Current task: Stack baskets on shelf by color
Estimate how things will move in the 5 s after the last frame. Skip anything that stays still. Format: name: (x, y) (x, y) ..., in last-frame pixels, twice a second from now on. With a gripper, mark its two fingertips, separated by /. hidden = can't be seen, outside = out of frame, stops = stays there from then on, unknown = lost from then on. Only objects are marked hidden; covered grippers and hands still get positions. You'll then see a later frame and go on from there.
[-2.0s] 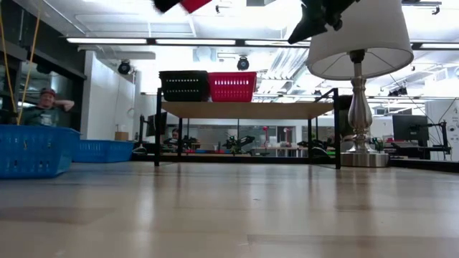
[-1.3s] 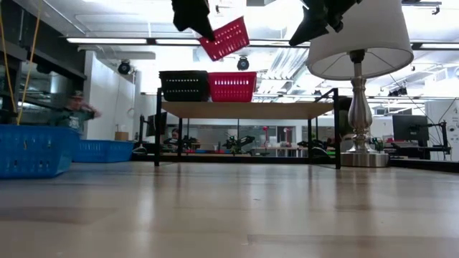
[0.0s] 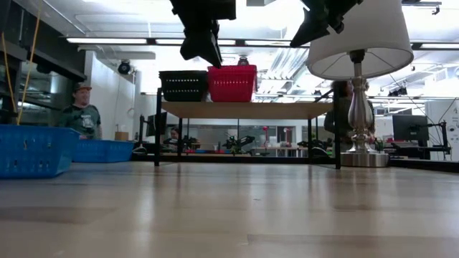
robot's left gripper: (220, 61)/(219, 66) (213, 27)/(214, 29) (179, 14)/(176, 6) (151, 11)/outside (151, 11)/(145, 0) (144, 5)/outside (143, 5)/outside (143, 4)/outside (143, 5)/outside (143, 7)/outside (147, 14)/(140, 3)
robot's right gripper: (291, 46)/(291, 46) (295, 50)/(295, 50) (306, 56)/(306, 56) (452, 8)/(452, 8) outside outside outside outside (456, 121)/(456, 121) outside outside

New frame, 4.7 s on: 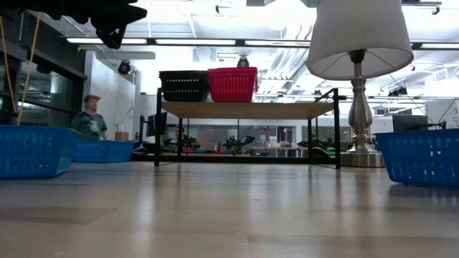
blue plastic basket: (432, 158) (432, 158) (434, 158) (427, 142) (339, 73) (286, 48) (285, 65) (284, 81) (283, 88) stops
robot's left gripper: (146, 12)/(138, 0) (147, 14)/(140, 3) (147, 15)/(140, 3) (144, 22)/(137, 11) (134, 16)/(126, 6) (133, 35)/(126, 25) (135, 47)/(129, 38) (136, 47)/(130, 38) stops
robot's right gripper: outside outside outside outside (344, 10)/(344, 10) (308, 58)/(308, 58) (299, 76)/(299, 76) (290, 84)/(290, 84) (288, 86)/(288, 86) (293, 87)/(293, 85) (303, 56)/(304, 57)

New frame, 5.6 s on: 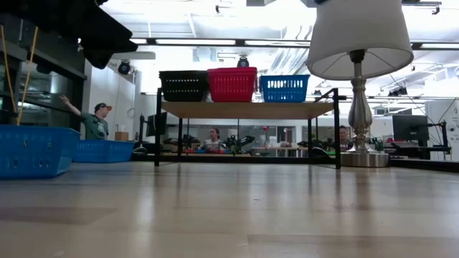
blue plastic basket: (23, 151) (23, 151) (23, 151) (23, 151) (26, 151) (28, 151) (39, 131) (94, 102) (170, 125) (197, 130) (205, 136)
robot's left gripper: (137, 47)/(132, 38) (134, 53)/(123, 41) (80, 102)/(58, 100) outside outside outside outside (18, 88)/(17, 88) (118, 143)/(118, 143) (141, 155)/(141, 155) (150, 140)/(149, 141)
robot's right gripper: outside/(317, 2) (370, 79)/(361, 90) (348, 68)/(338, 81) (342, 70)/(332, 81) (337, 71)/(329, 82) (336, 70)/(328, 81) (335, 69)/(326, 80) (274, 6)/(273, 24) (242, 76)/(249, 87) (233, 90)/(241, 100) (233, 76)/(242, 85)

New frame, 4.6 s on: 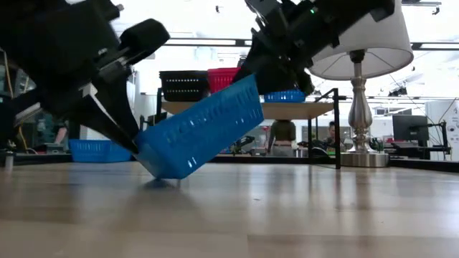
blue plastic basket: (200, 129) (207, 138) (214, 136) (214, 154) (213, 154) (213, 154) (212, 154) (212, 154) (212, 154) (231, 136) (258, 66)
robot's left gripper: (142, 152)/(142, 152) (151, 140)/(151, 140) (160, 137)/(158, 139) (181, 122)/(163, 142) (134, 64)/(107, 80) (82, 61)/(51, 61) (84, 79)/(60, 80) stops
robot's right gripper: (232, 86)/(241, 95) (240, 89)/(250, 96) (241, 119)/(251, 125) (253, 129)/(259, 132) (254, 133)/(258, 134) (252, 131)/(257, 133) (248, 129)/(253, 131) (245, 130)/(261, 137) (241, 147)/(258, 152) (249, 136)/(250, 136) (272, 35)/(272, 35)

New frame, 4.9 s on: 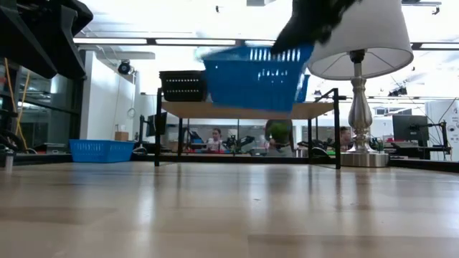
blue plastic basket: (257, 80) (263, 12) (285, 40) (286, 47) (287, 53) (284, 54) (283, 71) (284, 83) stops
robot's left gripper: (85, 79)/(59, 80) (87, 78)/(62, 80) (89, 77)/(64, 79) (92, 74)/(69, 77) (93, 73)/(69, 75) stops
robot's right gripper: (270, 58)/(270, 58) outside (279, 17)/(279, 17) (278, 23)/(278, 23) (280, 39)/(280, 39) (277, 38)/(277, 38) (279, 39)/(280, 38) (280, 38)/(282, 36) (272, 54)/(273, 54) (275, 58)/(275, 58) (275, 73)/(275, 73)

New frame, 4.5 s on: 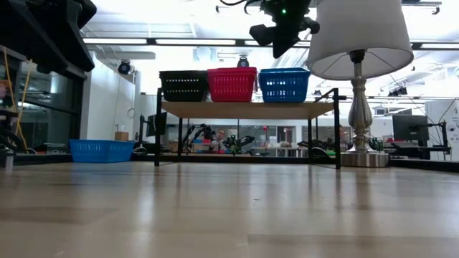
robot's left gripper: (94, 71)/(70, 73) (94, 71)/(71, 72) (94, 71)/(70, 72) (95, 70)/(71, 70) (87, 73)/(62, 72) (91, 72)/(67, 71) (106, 98)/(91, 106) (68, 121)/(57, 129) (100, 125)/(90, 133) (93, 138)/(83, 147) (101, 139)/(92, 148)
robot's right gripper: (275, 58)/(275, 58) (275, 73)/(275, 73) (274, 61)/(274, 61) (294, 55)/(294, 55) (287, 79)/(287, 79) (290, 80)/(290, 80) (305, 62)/(305, 62) (315, 79)/(315, 79) (309, 78)/(309, 78) stops

